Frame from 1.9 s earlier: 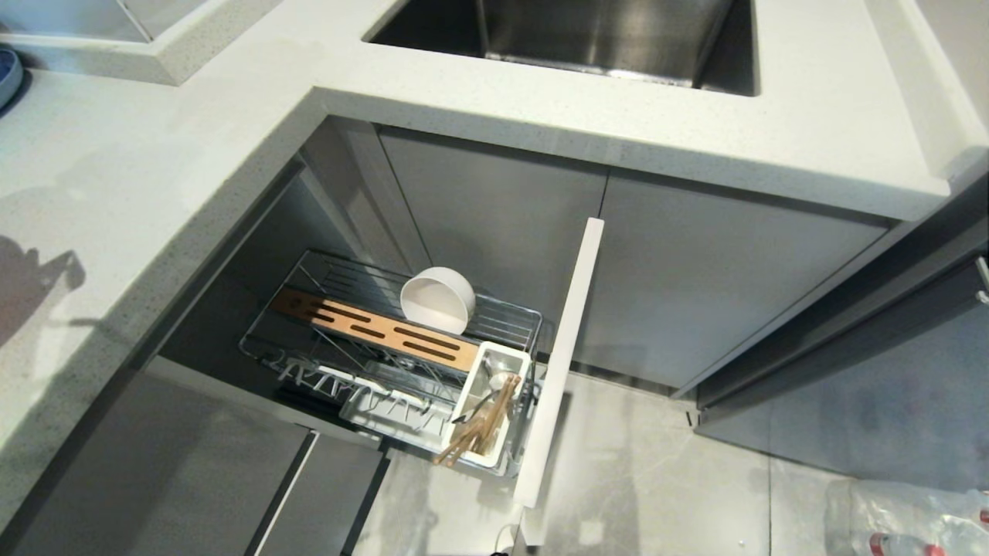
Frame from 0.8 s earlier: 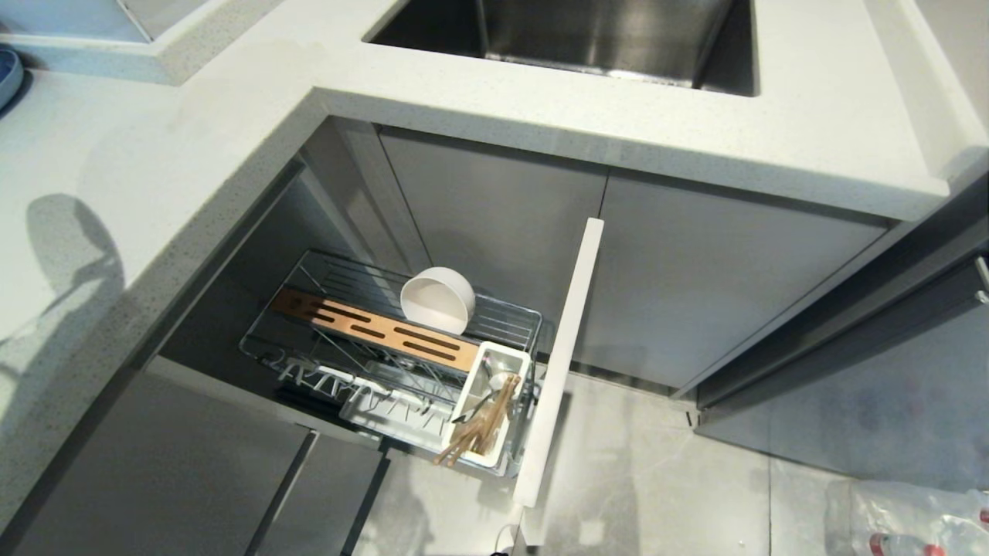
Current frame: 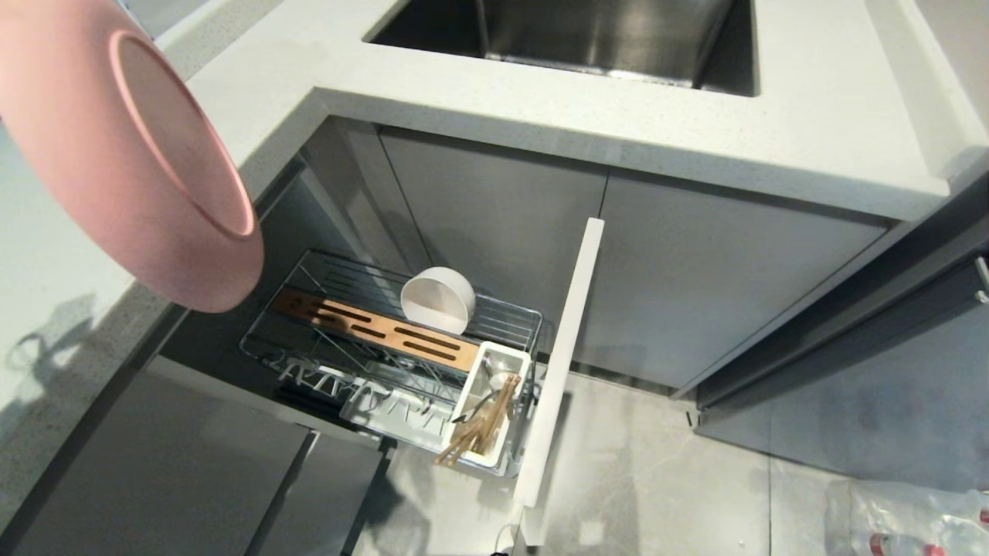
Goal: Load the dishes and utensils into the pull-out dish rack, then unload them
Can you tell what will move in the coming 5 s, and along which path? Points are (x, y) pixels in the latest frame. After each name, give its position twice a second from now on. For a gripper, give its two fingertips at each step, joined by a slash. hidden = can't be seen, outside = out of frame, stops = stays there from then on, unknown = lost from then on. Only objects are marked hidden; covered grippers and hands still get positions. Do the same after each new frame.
pink plate: (124, 142) (288, 201) (361, 282) (384, 314) (397, 322) (397, 319) (392, 323) (387, 326) (385, 336) (385, 344) (383, 351)
robot's left gripper: outside (243, 64)/(243, 60) (332, 182)/(333, 179) (360, 245)/(361, 243) (370, 255)/(371, 253) (371, 256)/(371, 254) (358, 256)/(359, 254) (354, 268)/(354, 266) (353, 279)/(353, 278) (358, 297)/(359, 296) (358, 308)/(359, 306)

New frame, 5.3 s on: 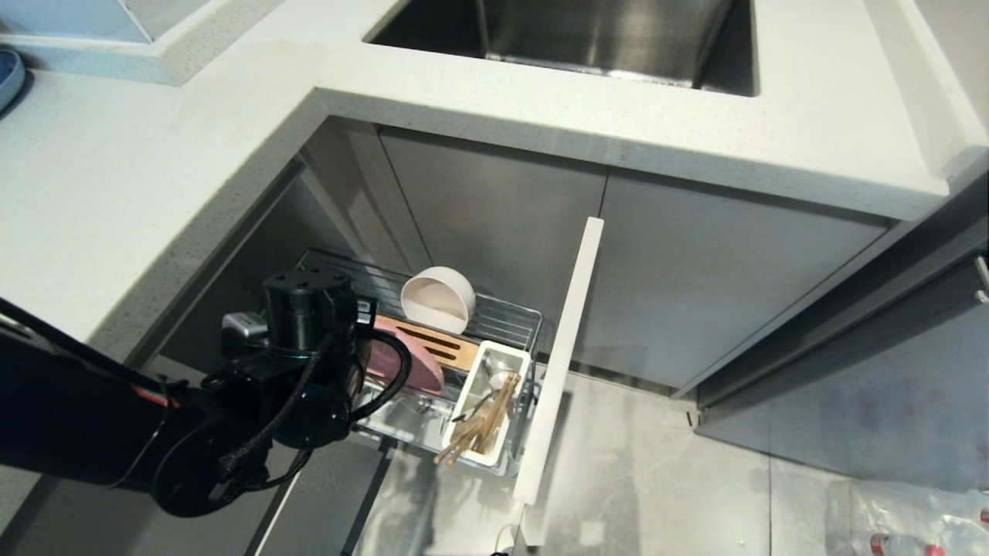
robot's left gripper: (358, 316)/(358, 314) (359, 323)/(359, 322) (359, 323)/(360, 321) (356, 340)/(363, 303) (353, 343)/(367, 282) (337, 343)/(357, 268) (318, 310)/(335, 264) (227, 202)/(228, 200) (15, 131)/(17, 129) outside outside

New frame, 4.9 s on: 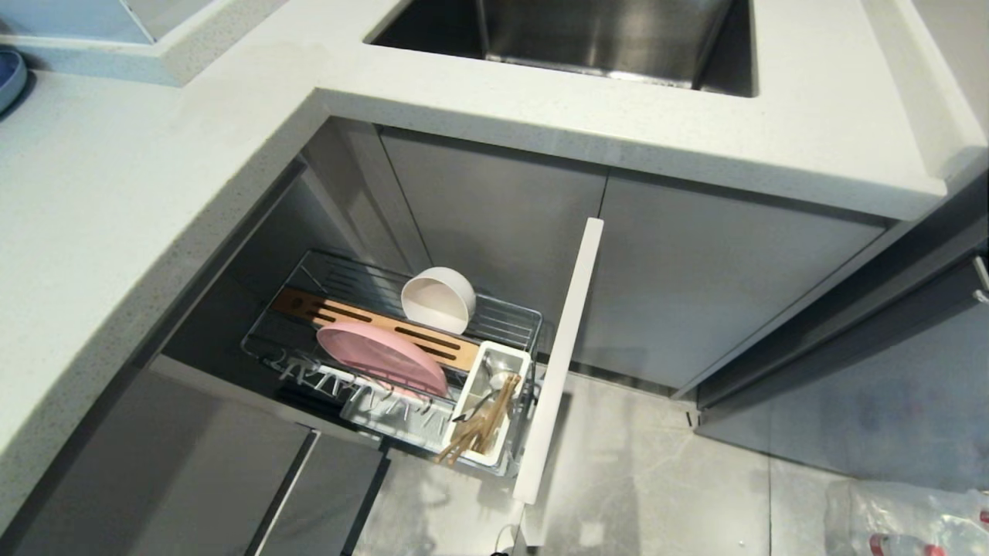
robot's left gripper: outside outside outside outside outside outside (87, 69)/(87, 66) (304, 237)/(305, 234) (350, 322)/(373, 284) (352, 360)/(388, 299) (355, 378)/(394, 312)

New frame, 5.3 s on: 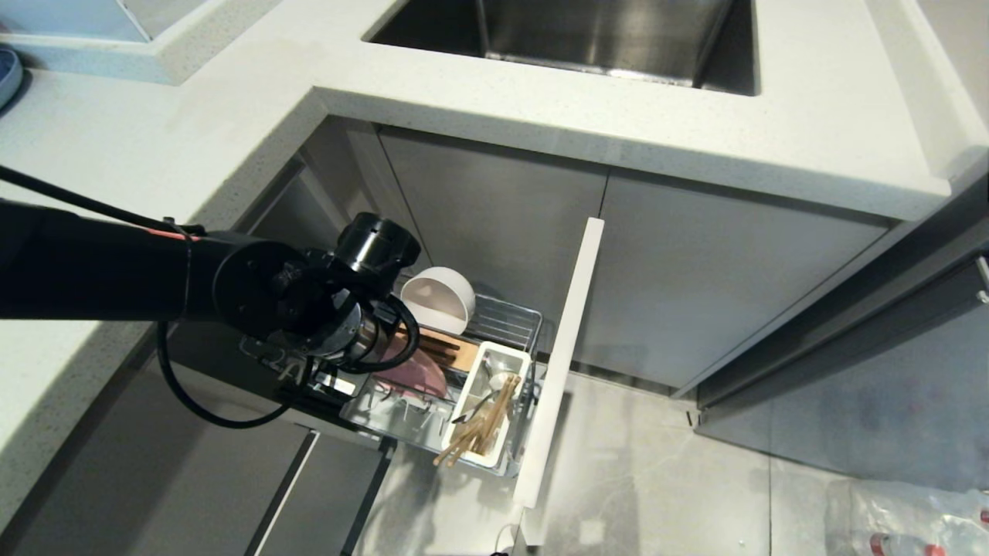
pink plate: (380, 358) (381, 361) (381, 363) (377, 359) (378, 352) (355, 335) (204, 222) (39, 151) hidden hidden hidden
robot's left gripper: (357, 384)/(396, 318) (358, 387)/(398, 320) (374, 361)/(385, 342) (372, 352)/(378, 340) (370, 326)/(376, 313) (342, 295)/(348, 282) (177, 161)/(183, 142) outside outside outside outside

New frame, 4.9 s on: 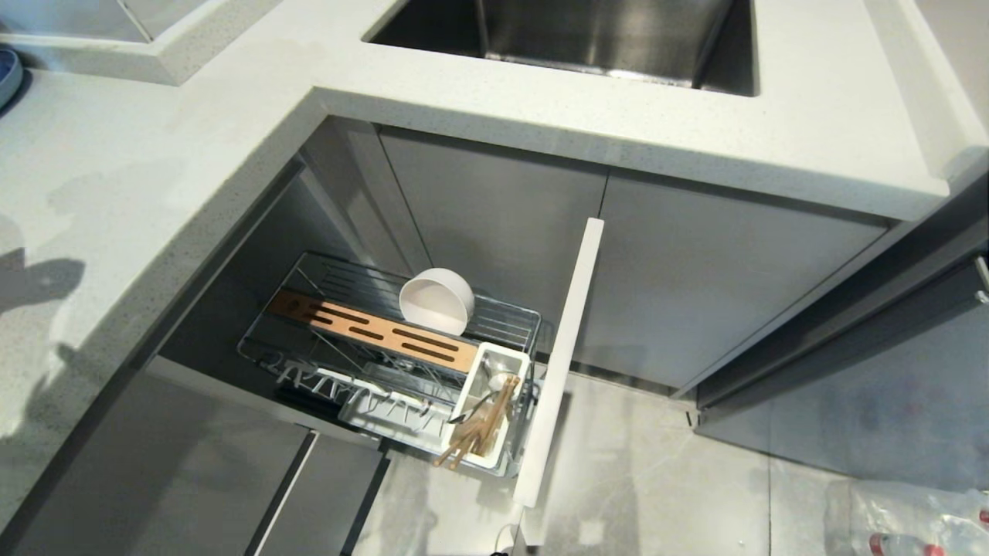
robot's left gripper: outside outside outside/(5, 281) outside/(38, 237) outside outside (187, 267)/(189, 265) (342, 291)/(344, 289) (386, 312)/(413, 294) (408, 302)/(455, 267) (420, 311)/(472, 271)

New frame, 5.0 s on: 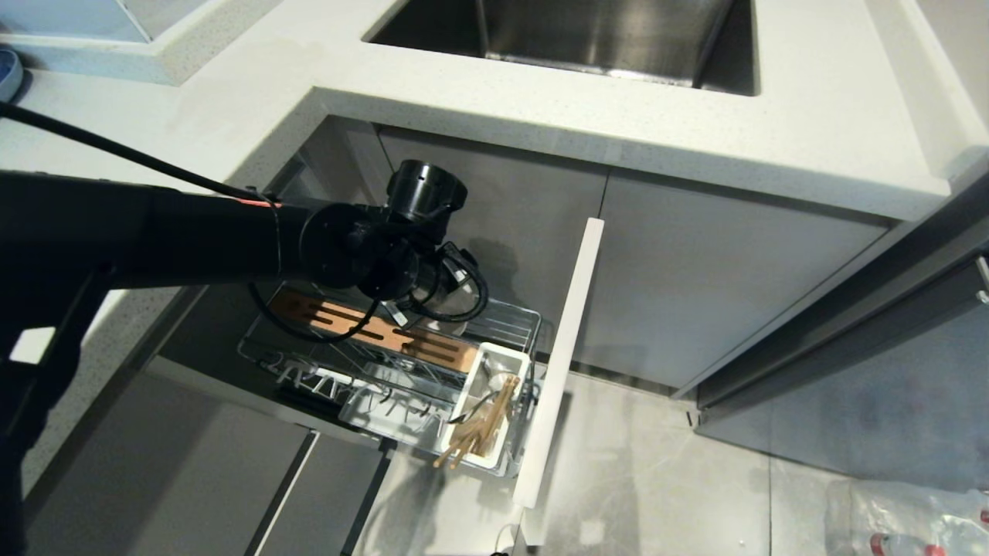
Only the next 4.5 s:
white bowl: (437, 301) (437, 301) (437, 301) (434, 298) (420, 283) (390, 248) (359, 213) (180, 142) hidden hidden
robot's left gripper: (420, 311)/(472, 271) (430, 305)/(482, 265) (429, 304)/(481, 266) (439, 297)/(472, 273) (459, 284)/(460, 284) (453, 262)/(454, 262) (443, 219)/(444, 218) (219, 53)/(221, 52) outside outside

